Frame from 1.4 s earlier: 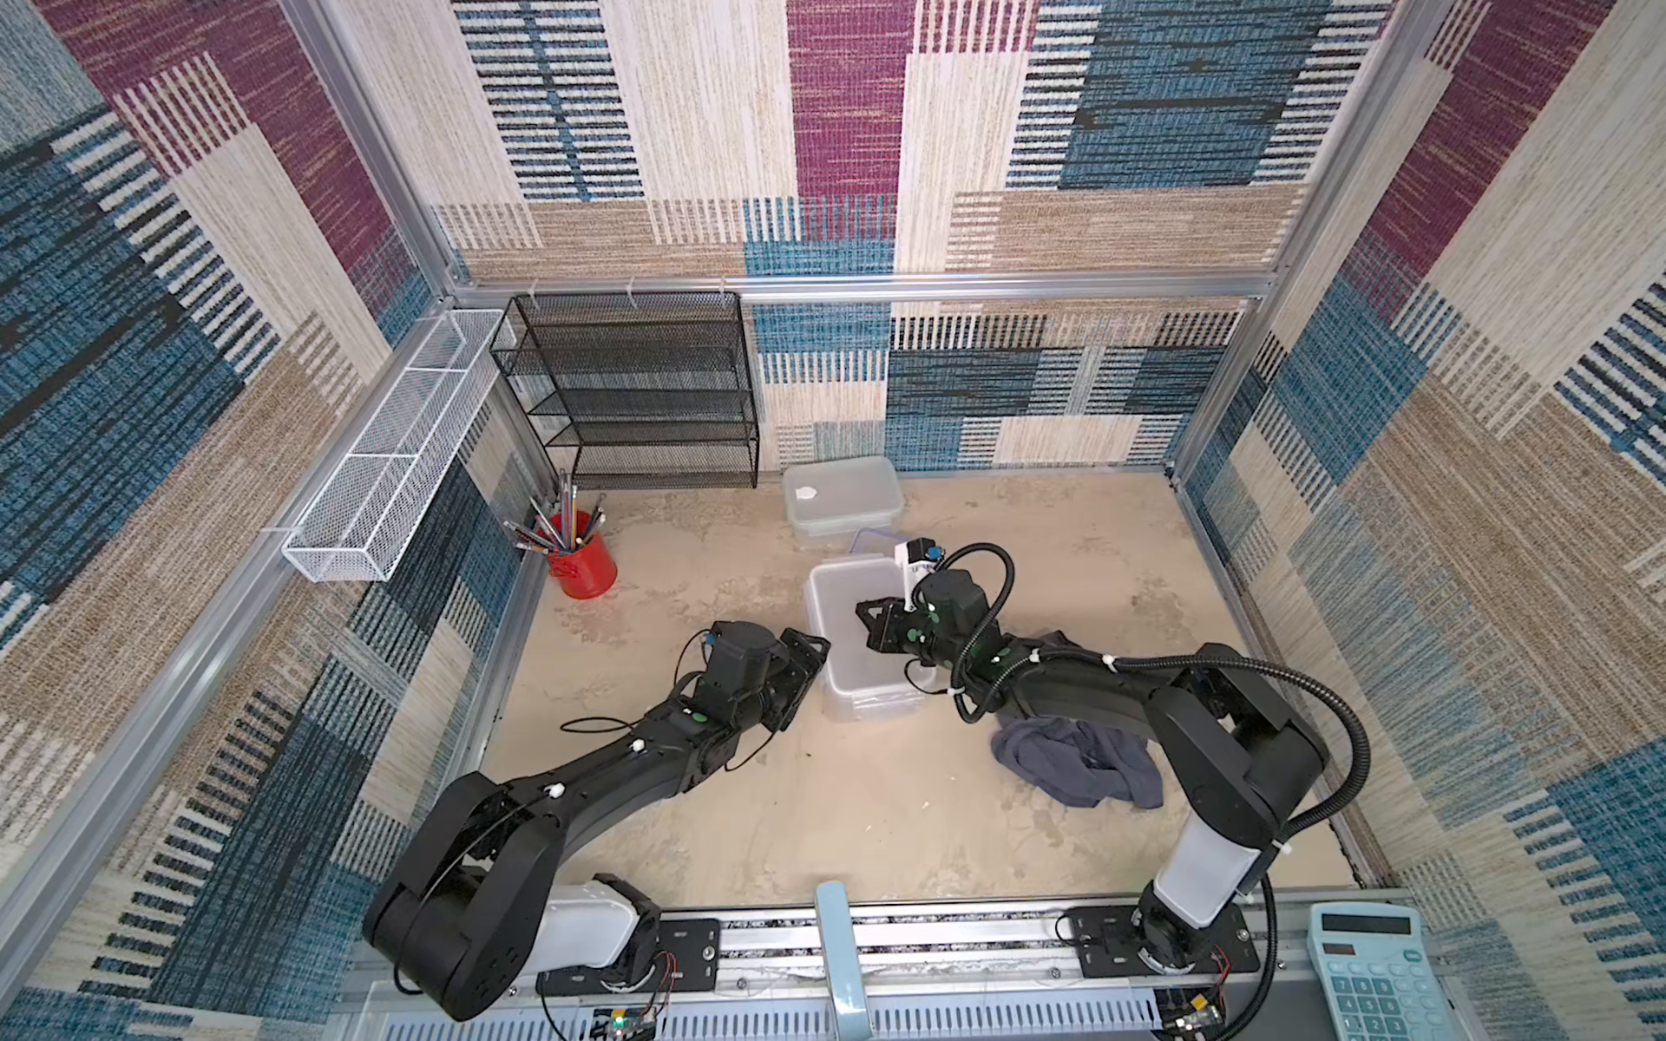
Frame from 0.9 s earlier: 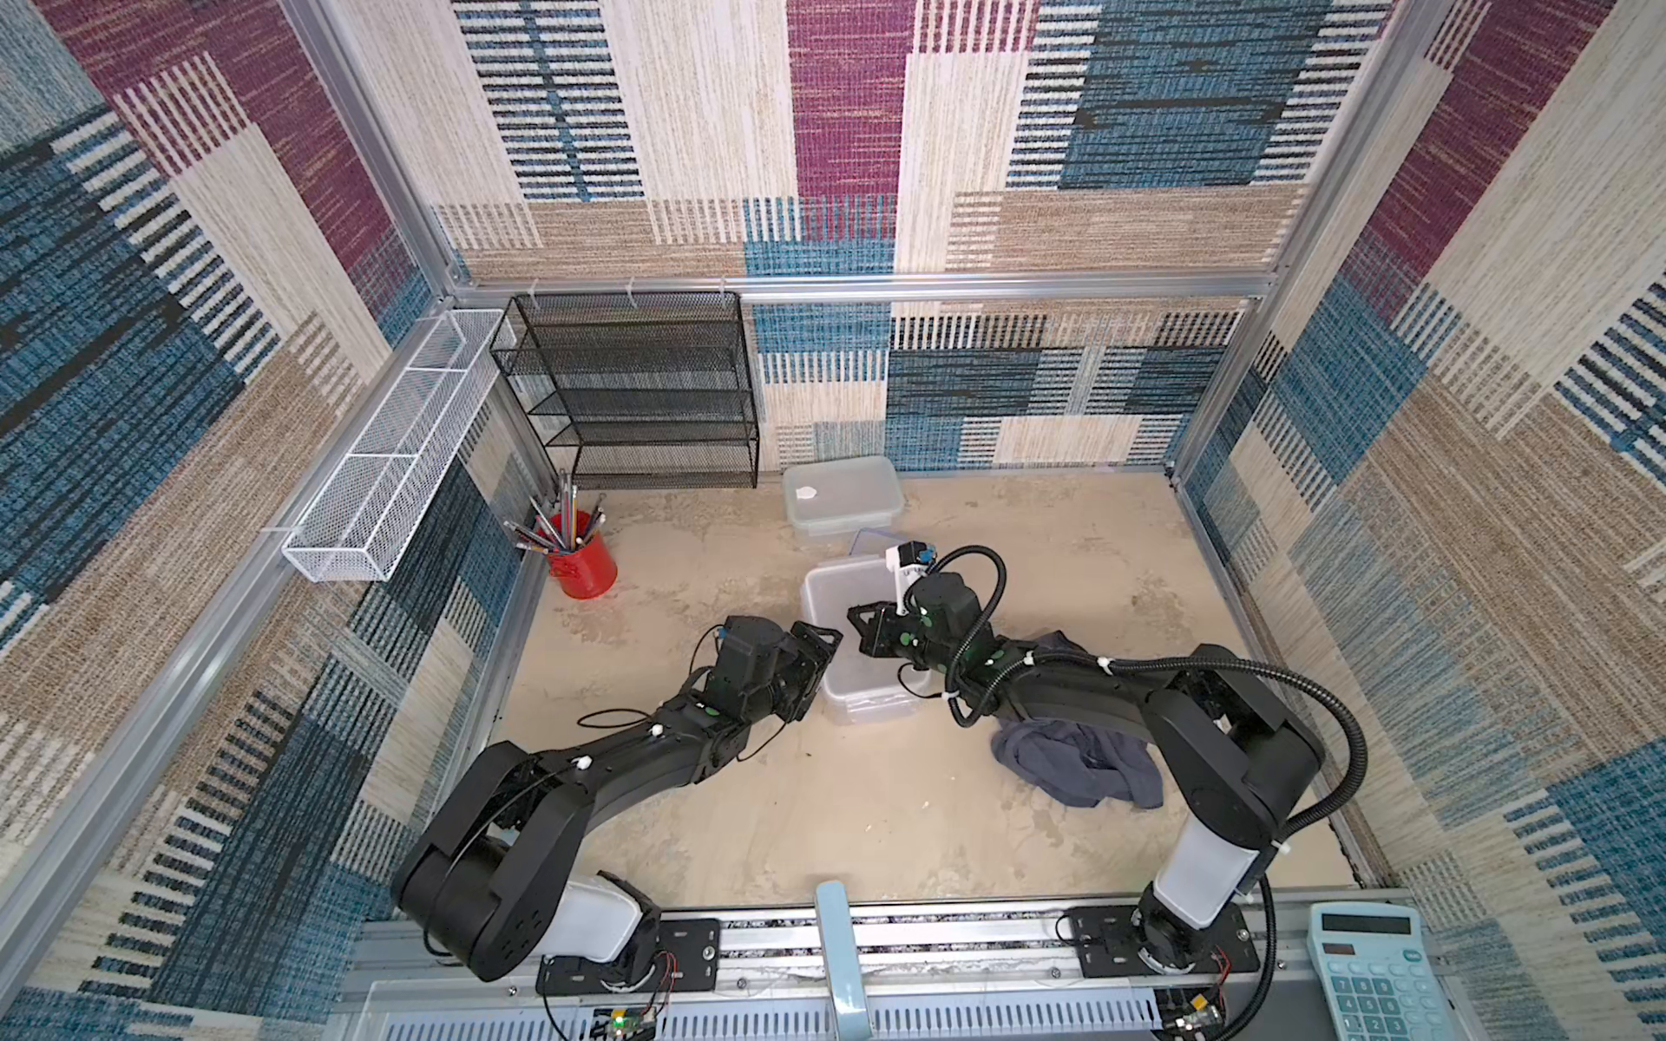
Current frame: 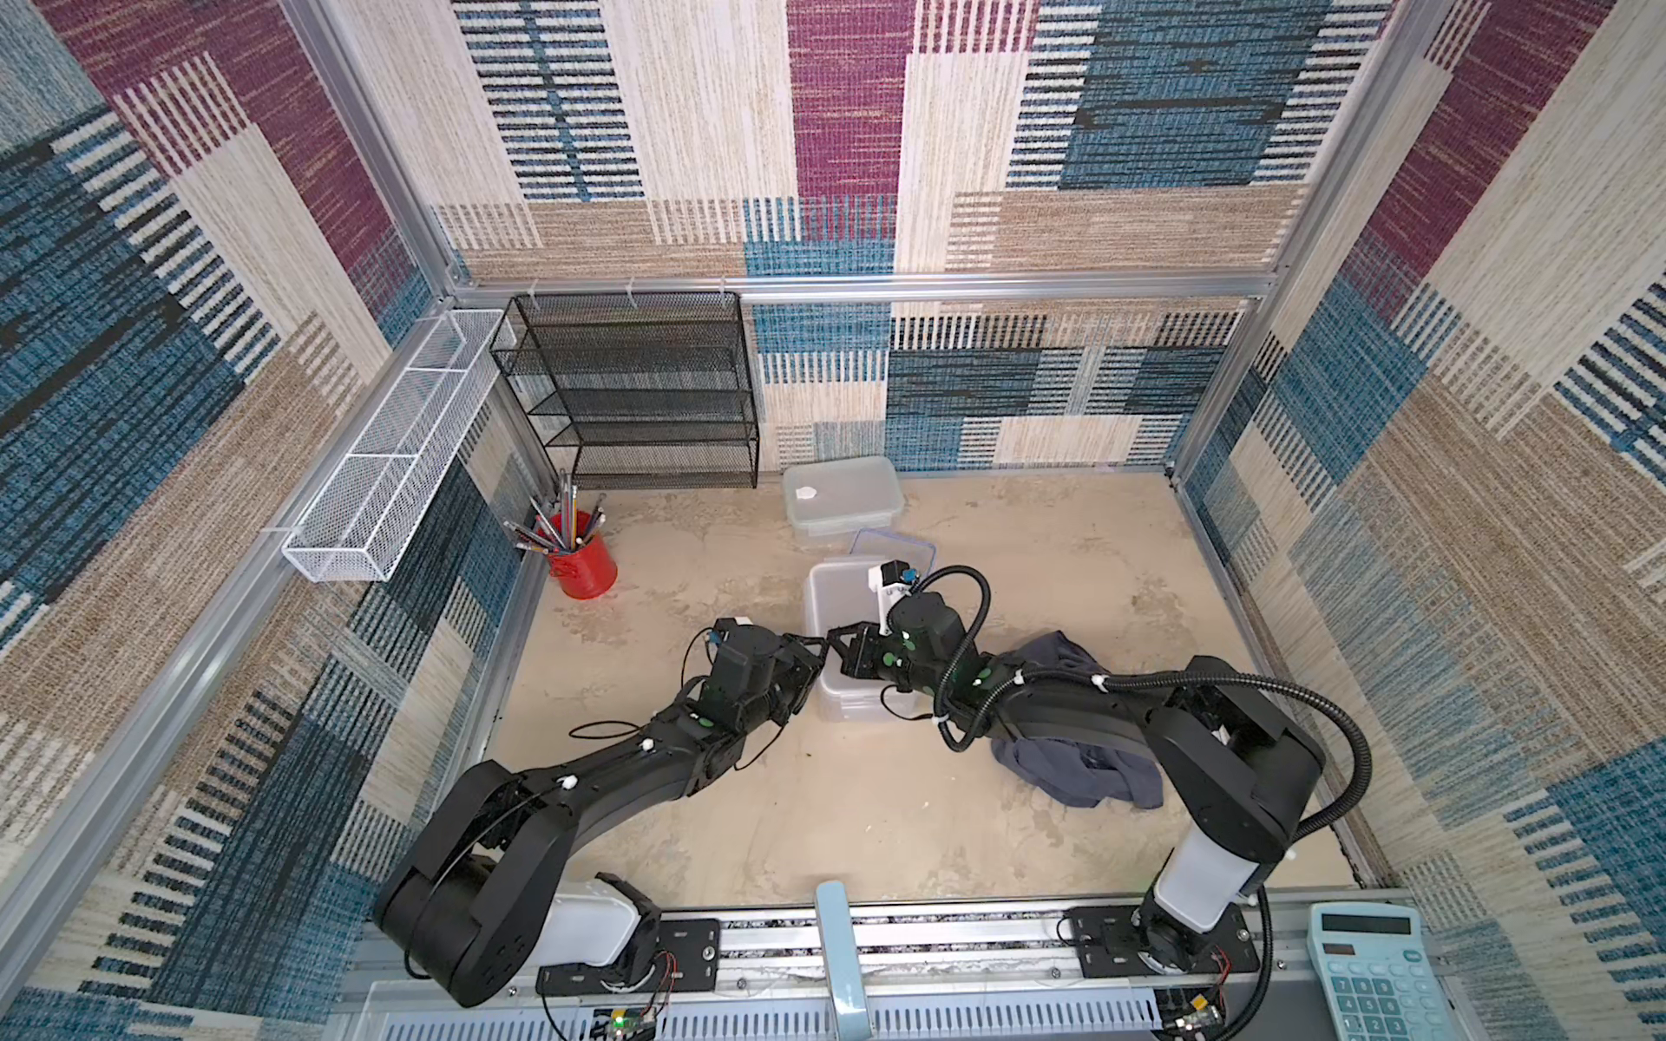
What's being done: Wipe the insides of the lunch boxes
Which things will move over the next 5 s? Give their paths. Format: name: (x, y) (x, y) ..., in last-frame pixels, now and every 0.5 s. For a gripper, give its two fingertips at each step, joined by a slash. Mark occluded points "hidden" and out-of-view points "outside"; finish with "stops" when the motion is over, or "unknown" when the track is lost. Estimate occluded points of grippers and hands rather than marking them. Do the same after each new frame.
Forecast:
robot's left gripper: (812, 665)/(824, 642) (810, 665)/(823, 643) (804, 662)/(821, 643) (778, 673)/(797, 656) (766, 669)/(769, 666) (758, 661)/(796, 622) (785, 642)/(814, 603) (811, 622)/(827, 596) (811, 620)/(821, 606) (812, 611)/(814, 609) (815, 602)/(816, 601)
robot's right gripper: (832, 646)/(833, 646) (835, 650)/(836, 650) (834, 650)/(835, 650) (837, 655)/(838, 655) (833, 651)/(834, 651) (822, 632)/(839, 632) (853, 603)/(881, 603) (870, 608)/(899, 608) (870, 616)/(899, 616) (872, 622)/(900, 622) (884, 596)/(913, 596)

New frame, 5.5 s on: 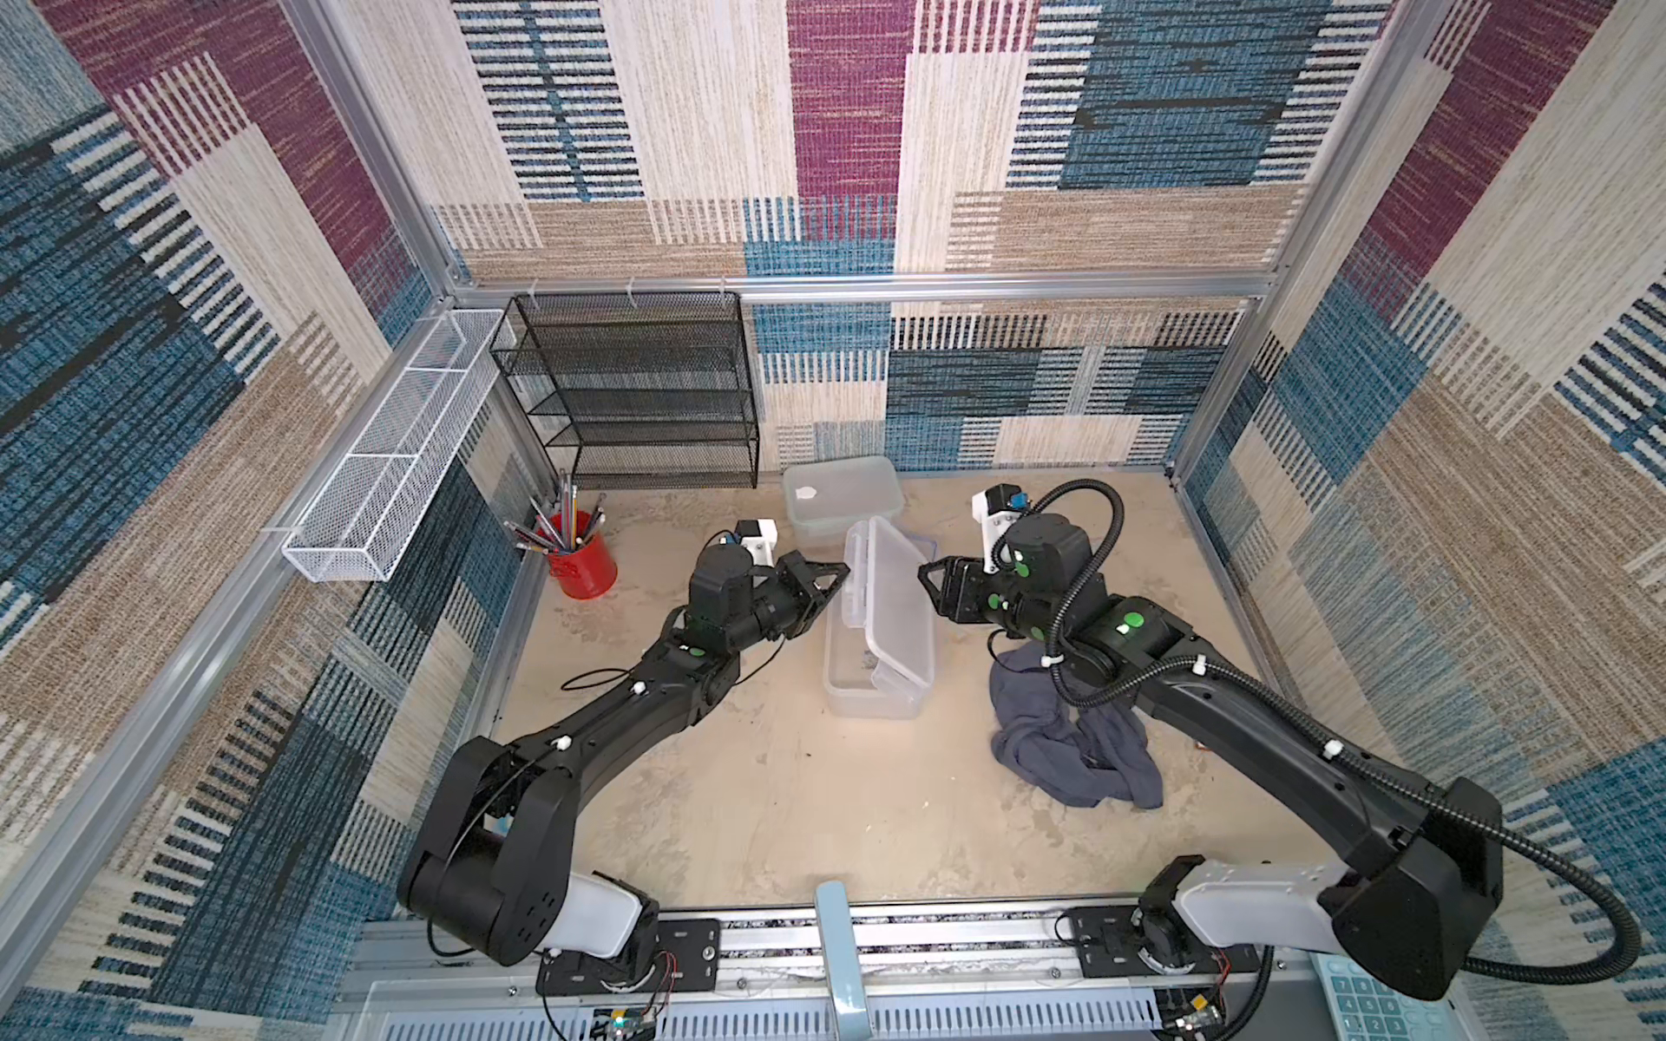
large clear plastic lunch box: (877, 645) (864, 632) (914, 640) stops
clear plastic lid with white rim: (893, 601) (903, 583) (947, 591) (993, 623) (962, 629) (830, 619) (698, 609) (680, 623) (663, 637) (646, 651) (643, 650)
robot's left gripper: (846, 567)/(846, 567) (886, 539)/(886, 538) (926, 546)/(927, 545) (982, 593)/(982, 593) (991, 554)/(991, 553) (796, 479)/(796, 479) (687, 555)/(688, 555) (685, 574)/(686, 574) (698, 621)/(699, 621) (690, 569)/(734, 569) (839, 573)/(880, 575)
robot's right gripper: (921, 570)/(953, 572) (952, 570)/(986, 572) (974, 575)/(1007, 578) (998, 585)/(1031, 590) (1011, 584)/(1043, 590) (978, 582)/(1007, 586) (948, 575)/(977, 578) (941, 574)/(970, 577) (931, 574)/(963, 577) (958, 559)/(1015, 568) (1023, 666)/(1088, 679)

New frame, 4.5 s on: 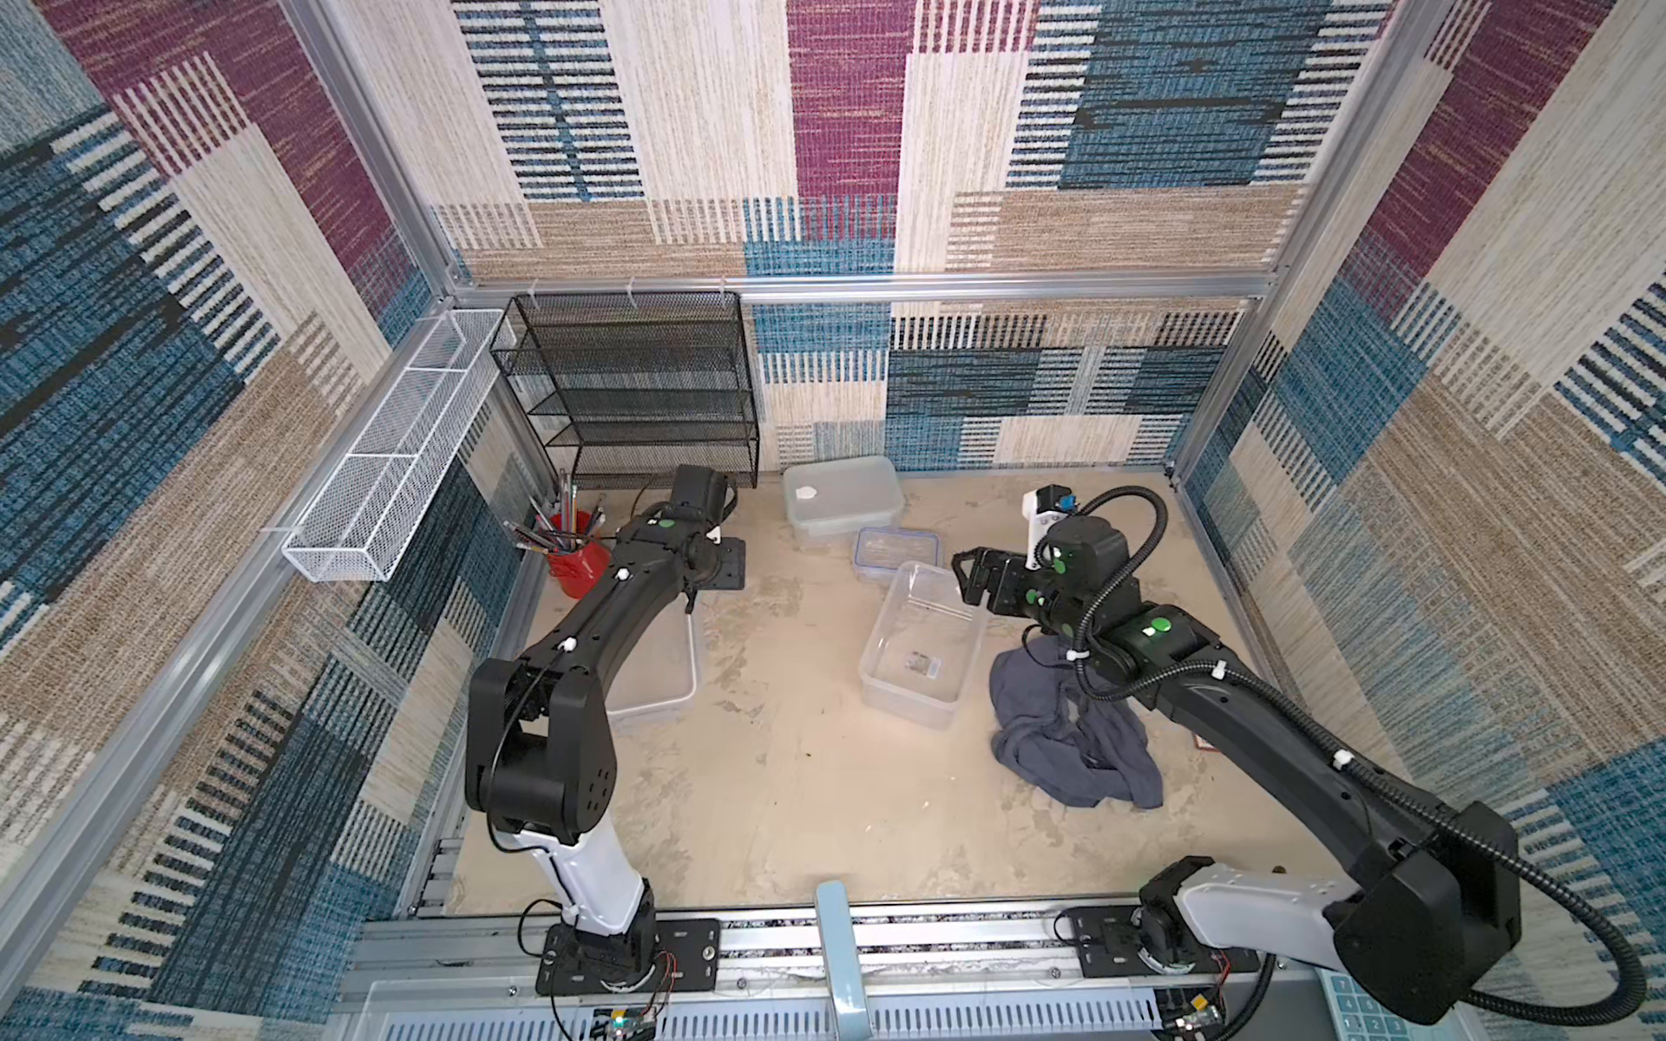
large clear plastic lunch box: (921, 643) (924, 643) (926, 643) (927, 643) (906, 644) (887, 660) (880, 678) (872, 684) (865, 685) (870, 690) (875, 695)
dark blue-grey cloth: (1073, 729) (1068, 725) (1062, 721) (1052, 664) (1038, 527) (993, 512) (925, 589) (890, 645) (880, 680) (883, 686) (886, 692)
robot's left gripper: (689, 569)/(734, 569) (839, 573)/(880, 575) (867, 591)/(906, 594) (885, 603)/(900, 604) (875, 609)/(879, 610) (835, 632)/(839, 632) (827, 652)/(831, 652) (825, 655)/(829, 654) (816, 649)/(821, 649) (818, 658)/(821, 658) (834, 658)/(839, 657)
robot's right gripper: (958, 559)/(1015, 568) (1023, 666)/(1088, 679) (1042, 678)/(1061, 682) (1055, 590)/(1059, 591) (1074, 462)/(1078, 462) (973, 418)/(974, 416) (905, 530)/(906, 529) (864, 601)/(866, 601) (844, 671)/(855, 668) (843, 683)/(844, 683) (842, 709)/(873, 692)

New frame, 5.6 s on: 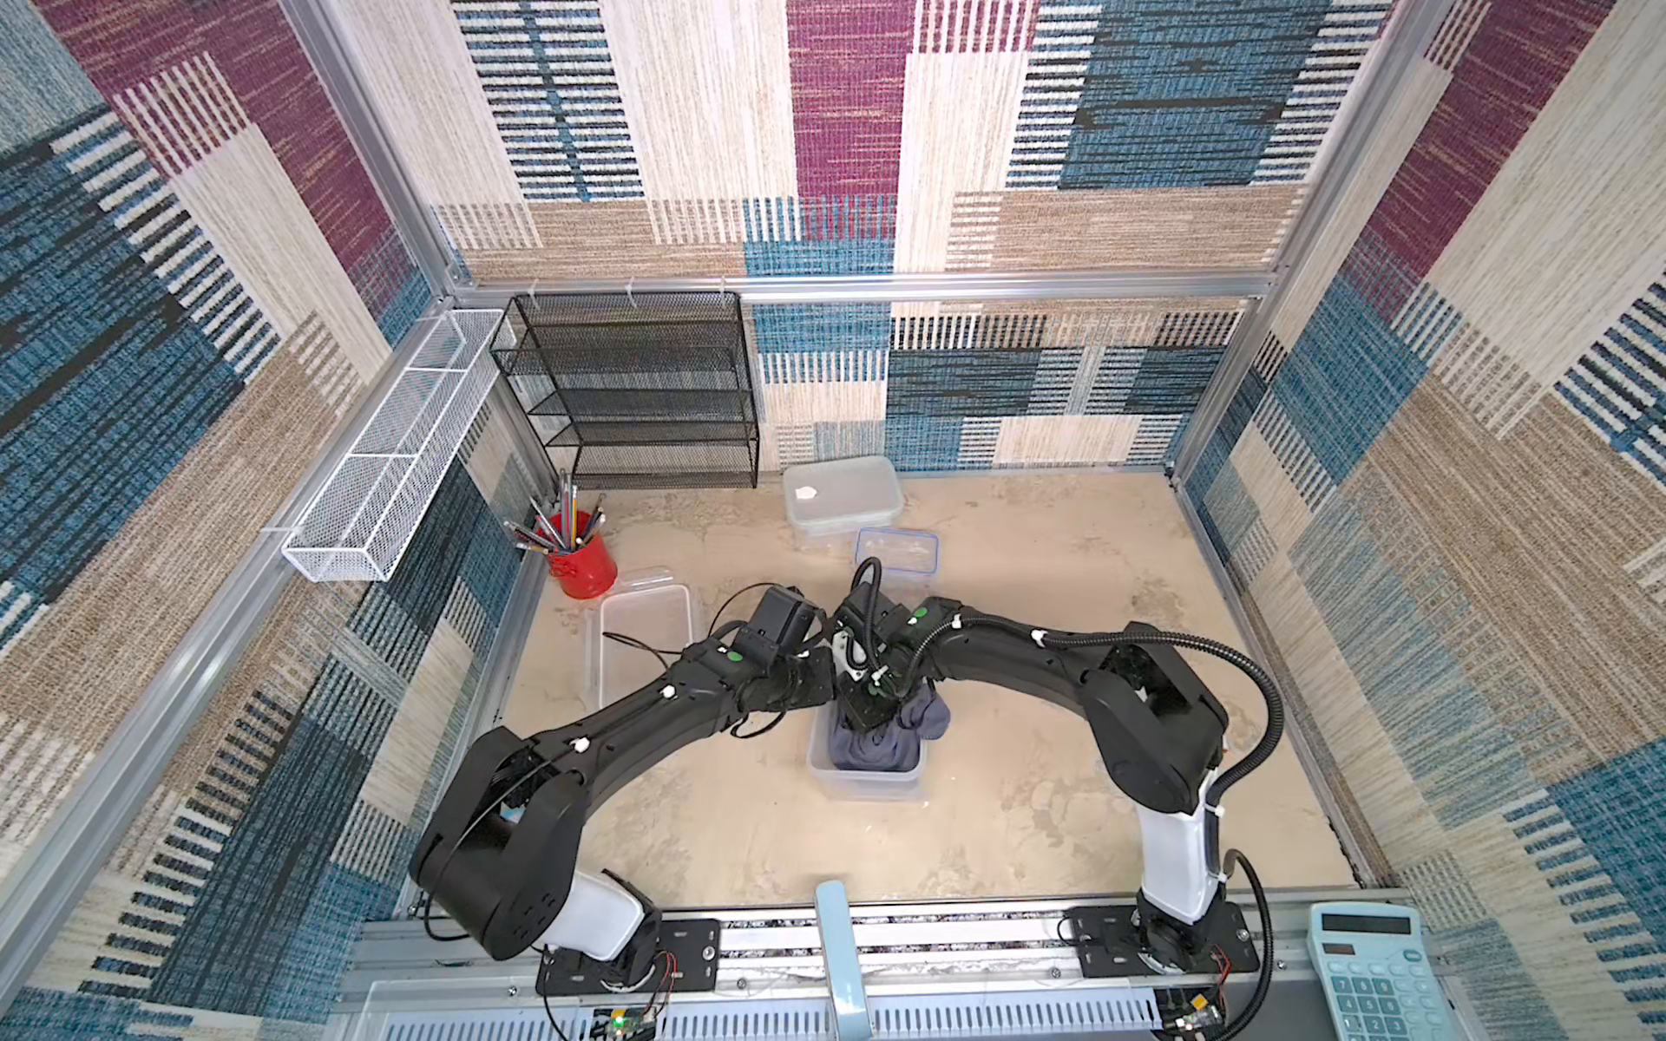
large clear plastic lunch box: (872, 713) (874, 688) (877, 652) (887, 658) (892, 699) (888, 697) (881, 690) stops
dark blue-grey cloth: (882, 710) (885, 694) (880, 657) (891, 661) (900, 703) (896, 696) (892, 685) (895, 671) (892, 697) (880, 692) (890, 677)
robot's left gripper: (830, 682)/(833, 681) (830, 669)/(834, 668) (831, 639)/(836, 638) (833, 654)/(837, 653) (837, 674)/(858, 672) (835, 688)/(845, 687) (835, 686)/(839, 685) stops
robot's right gripper: (851, 729)/(855, 727) (841, 694)/(845, 693) (870, 632)/(873, 632) (876, 654)/(880, 653) (868, 697)/(871, 696) (846, 673)/(850, 672) (849, 659)/(853, 659) (876, 622)/(880, 621) (865, 692)/(868, 690) (827, 707)/(831, 706) (840, 623)/(843, 623)

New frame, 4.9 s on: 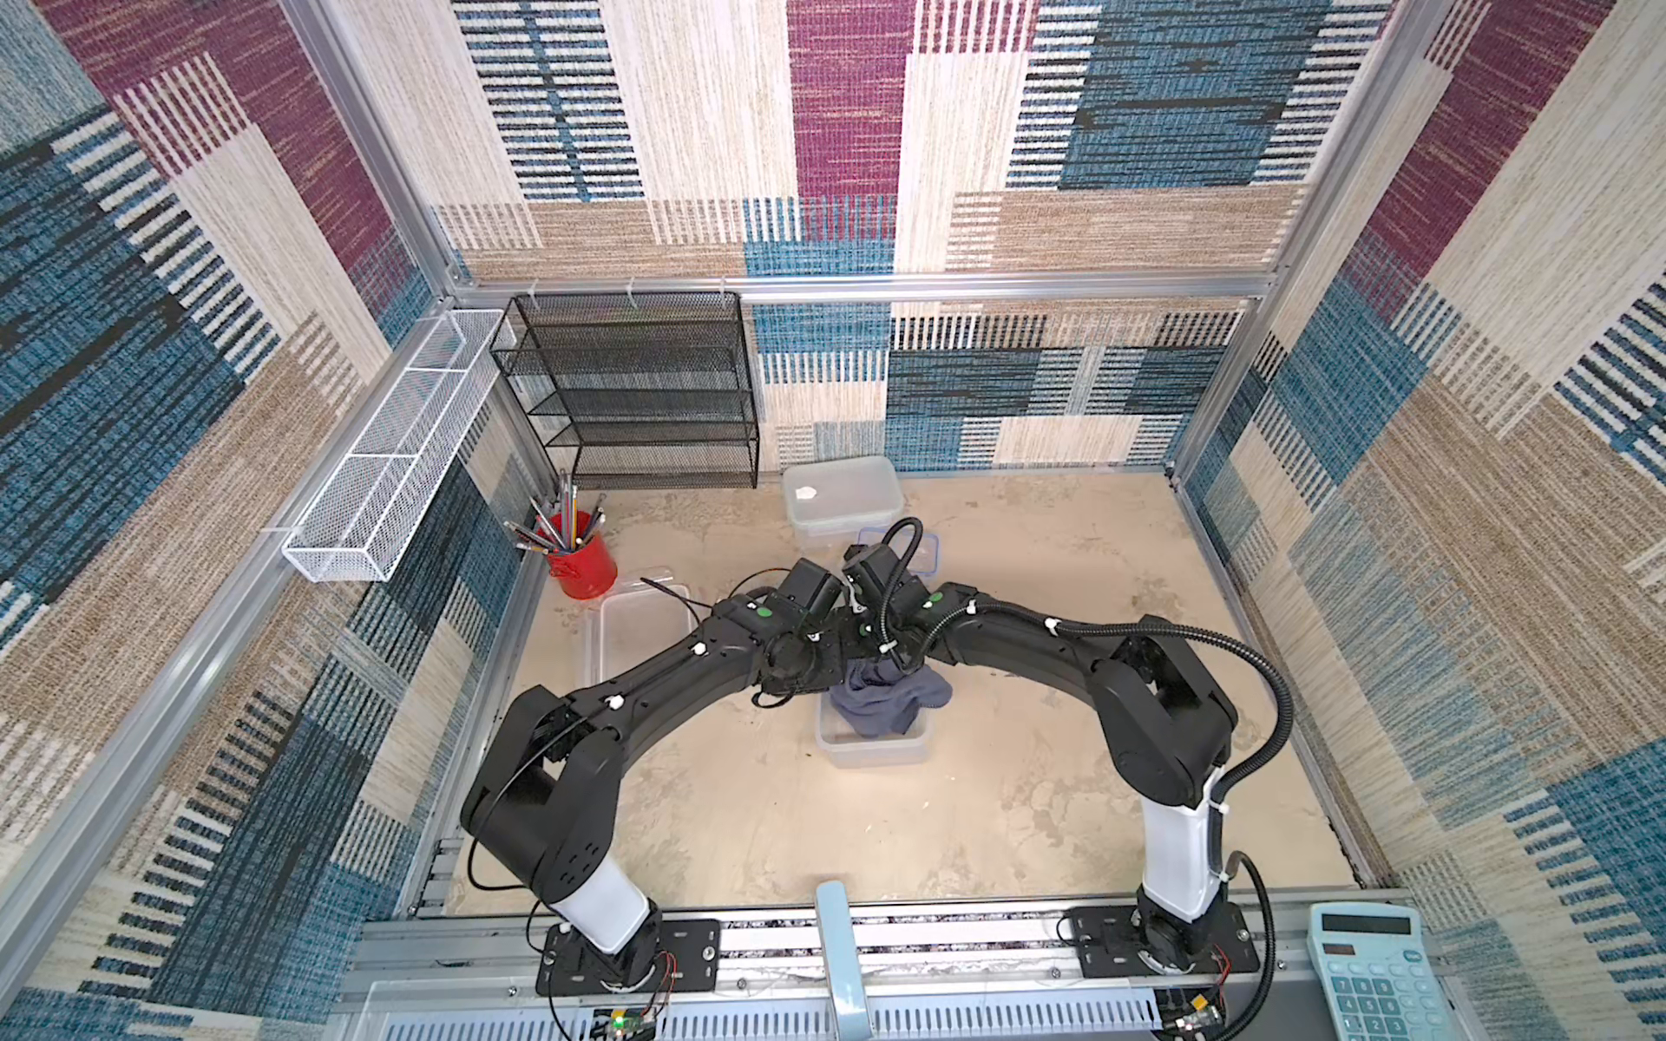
robot's right gripper: (834, 634)/(837, 634) (878, 630)/(882, 629) (861, 692)/(865, 691) (822, 699)/(825, 699) (824, 629)/(827, 629) (878, 619)/(883, 619) (862, 673)/(865, 671) (816, 705)/(819, 704) (820, 618)/(823, 618) (890, 619)/(894, 618) (880, 664)/(883, 663)

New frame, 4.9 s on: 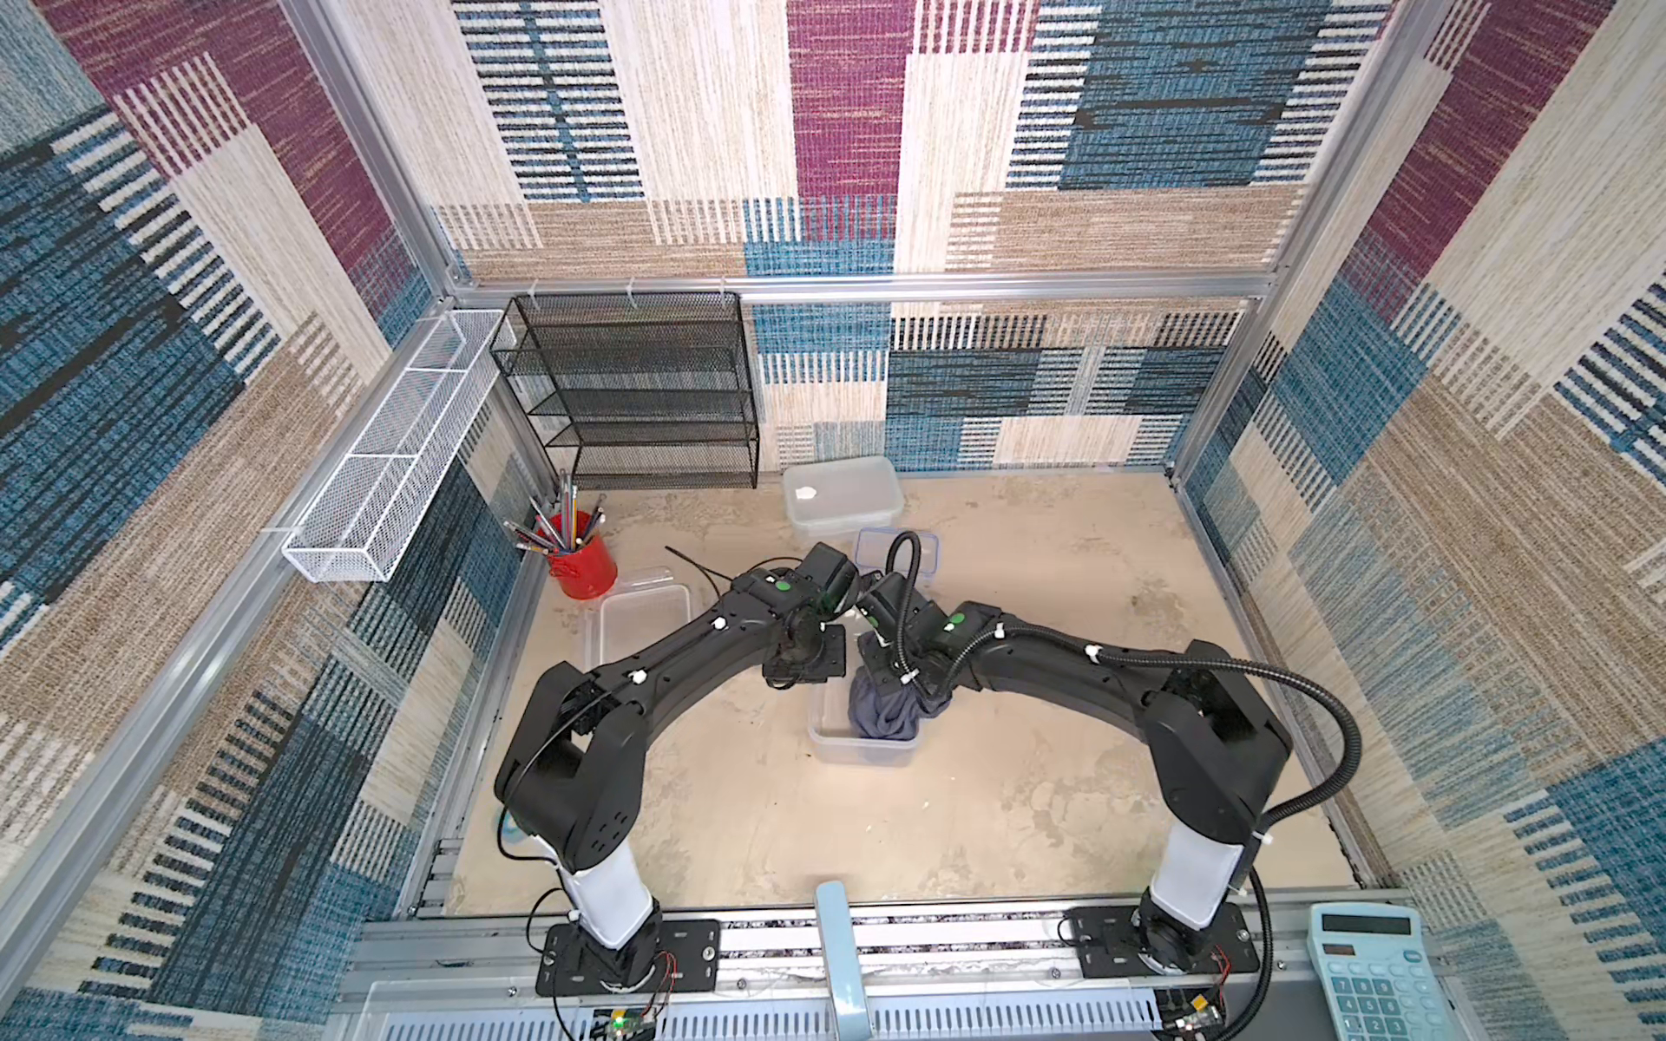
large clear plastic lunch box: (867, 682) (856, 679) (838, 674) (792, 644) (750, 626) (717, 620) (700, 622) stops
clear plastic lid with white rim: (640, 645) (640, 645) (640, 645) (640, 645) (630, 647) (620, 648) hidden hidden hidden hidden (580, 664)
dark blue-grey cloth: (893, 687) (880, 658) (947, 588) (1003, 618) (1024, 639) (1024, 652) stops
robot's left gripper: (811, 671)/(815, 671) (802, 672)/(806, 672) (783, 667)/(787, 667) (738, 640)/(742, 640) (691, 618)/(695, 618) (662, 621)/(666, 621) (649, 614)/(653, 615) (632, 597)/(657, 602) (655, 567)/(691, 569) (791, 553)/(830, 551) (829, 548)/(869, 542)
robot's right gripper: (884, 660)/(888, 658) (869, 632)/(873, 631) (968, 516)/(971, 515) (1022, 560)/(1025, 560) (1021, 585)/(1024, 586) (1027, 603)/(1031, 603) (1027, 607)/(1077, 607) (1039, 582)/(1108, 579) (1006, 549)/(1070, 548) (939, 525)/(981, 534) (917, 524)/(955, 539)

